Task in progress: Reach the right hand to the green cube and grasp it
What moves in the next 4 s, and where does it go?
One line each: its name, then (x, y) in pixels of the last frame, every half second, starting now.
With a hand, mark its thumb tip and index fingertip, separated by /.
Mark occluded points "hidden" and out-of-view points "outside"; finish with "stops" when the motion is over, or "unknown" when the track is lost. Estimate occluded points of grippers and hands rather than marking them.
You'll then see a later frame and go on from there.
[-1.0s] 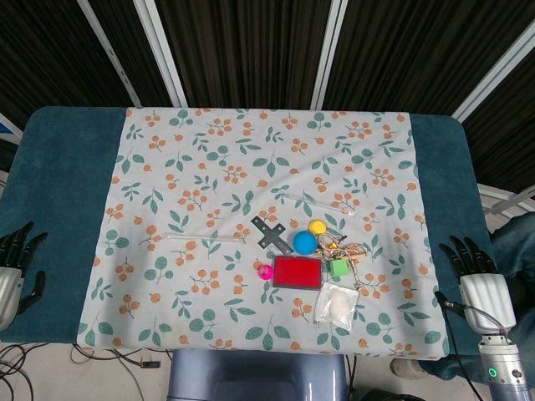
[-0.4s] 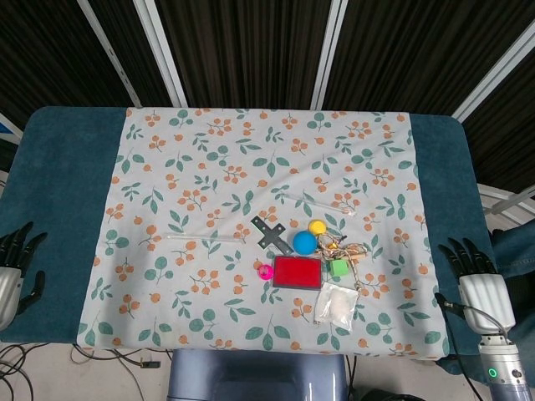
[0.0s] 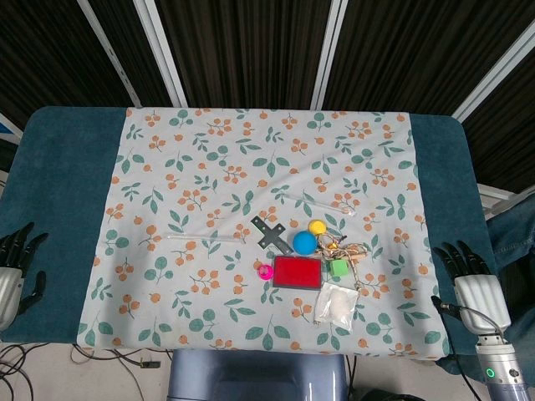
green cube: (339, 267) (339, 267) (339, 267) (339, 268) (339, 269) (338, 271) (335, 269) (318, 249) (316, 225)
right robot hand: (433, 297)/(434, 248) (397, 290)/(388, 245) (354, 286)/(346, 250) (345, 286)/(337, 255) (340, 284)/(333, 257) (337, 282)/(331, 259) (334, 278)/(329, 258) (319, 257)/(315, 238) (318, 232)/(315, 211)

